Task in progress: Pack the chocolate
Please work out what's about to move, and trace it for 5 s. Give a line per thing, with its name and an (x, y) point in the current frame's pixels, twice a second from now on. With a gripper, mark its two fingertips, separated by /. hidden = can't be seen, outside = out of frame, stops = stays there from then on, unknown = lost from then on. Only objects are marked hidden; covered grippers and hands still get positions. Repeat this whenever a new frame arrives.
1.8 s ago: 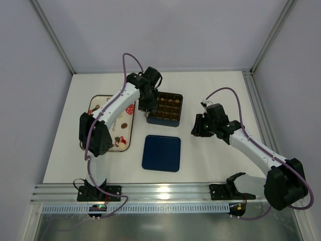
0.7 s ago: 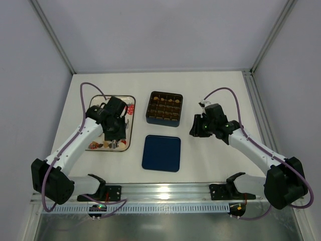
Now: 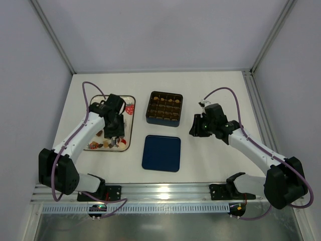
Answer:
metal tongs: (118, 132) (119, 135) (119, 135) (123, 127) (128, 118) (139, 111) (155, 108) (155, 107) (139, 108) (118, 120) (116, 122)
brown oval chocolate: hidden hidden hidden hidden hidden (137, 103) hidden hidden (161, 106) stops
robot's left gripper: (113, 139)/(121, 138) (115, 139)/(121, 139) (115, 140)/(121, 140) (116, 140)/(120, 139) (116, 133)/(120, 133) (141, 114)/(145, 114) (154, 114)/(158, 114) (153, 114)/(160, 114) (135, 114)/(142, 114) (113, 130)/(121, 129) (113, 129)/(121, 128)

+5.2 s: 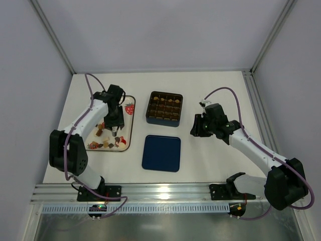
metal tongs: (116, 122) (116, 123) (116, 124) (117, 125) (118, 124) (118, 125) (117, 125) (121, 118) (126, 111) (148, 107) (163, 108)
robot's left gripper: (112, 130)/(120, 129) (113, 130)/(120, 129) (113, 131)/(120, 130) (116, 132)/(122, 131) (117, 129)/(123, 128) (116, 131)/(122, 130) (116, 131)/(121, 130) (115, 128)/(120, 127) (117, 122)/(121, 122) (147, 111)/(152, 111) (162, 114)/(166, 114)

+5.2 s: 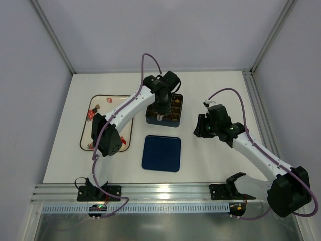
metal tongs: (165, 108) (165, 108) (147, 109) (101, 127) (97, 136) (98, 138) (99, 138) (99, 137) (99, 136) (101, 136) (109, 124)
robot's left gripper: (161, 114)/(166, 115) (160, 114)/(167, 115) (142, 115)/(149, 116) (98, 136)/(106, 133) (96, 146)/(104, 143) (98, 146)/(104, 144) (100, 146)/(105, 144) (102, 145)/(107, 143) (102, 145)/(108, 143) (104, 146)/(109, 145) (104, 133)/(109, 132)
robot's right gripper: (194, 132)/(200, 132) (195, 132)/(200, 132) (195, 133)/(200, 133) (189, 134)/(194, 133) (186, 136)/(191, 135) stops

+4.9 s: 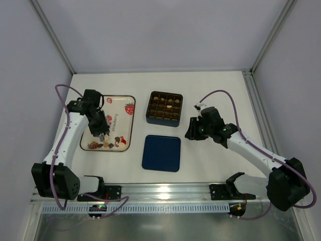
metal tongs: (101, 129) (129, 111) (165, 106) (170, 106) (170, 107) (160, 107) (112, 124) (101, 131) (100, 131) stops
brown rectangular chocolate: hidden (135, 100) hidden hidden hidden (176, 107) stops
robot's left gripper: (104, 136)/(108, 135) (127, 117)/(131, 117) (165, 111)/(169, 111) (168, 113)/(172, 113) (168, 114)/(173, 114) (157, 114)/(163, 114) (105, 133)/(112, 131) (100, 140)/(107, 138) (100, 139)/(106, 137) (101, 138)/(106, 137) (102, 136)/(106, 134)
robot's right gripper: (186, 136)/(190, 136) (191, 131)/(196, 131) (197, 131)/(202, 131) (197, 131)/(203, 132) (197, 131)/(203, 132) (198, 131)/(203, 132) (194, 131)/(199, 131) (191, 132)/(196, 132) stops

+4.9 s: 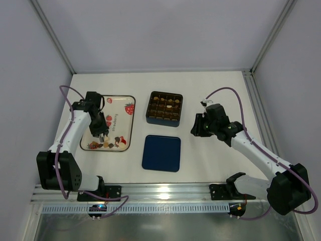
metal tongs: (101, 129) (100, 127) (111, 119) (128, 114) (144, 111) (147, 111) (124, 113) (105, 122) (93, 129) (94, 129) (95, 122)
robot's left gripper: (102, 137)/(106, 135) (102, 135)/(106, 134) (109, 127)/(113, 125) (138, 116)/(142, 115) (145, 118)/(149, 118) (145, 118)/(151, 118) (132, 117)/(138, 116) (93, 141)/(100, 137) (95, 139)/(101, 136) (97, 138)/(101, 136) (97, 130)/(101, 128)

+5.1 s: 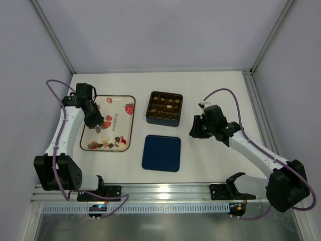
metal tongs: (95, 120) (133, 112) (155, 114) (156, 114) (149, 112) (110, 129) (100, 133) (95, 136) (97, 136) (97, 134) (97, 132)
robot's left gripper: (99, 127)/(103, 125) (136, 116)/(140, 115) (154, 121)/(158, 121) (154, 120)/(159, 120) (147, 118)/(153, 118) (105, 136)/(113, 133) (98, 147)/(106, 145) (95, 146)/(103, 143) (98, 145)/(104, 143) (100, 144)/(105, 142) (99, 140)/(104, 138)

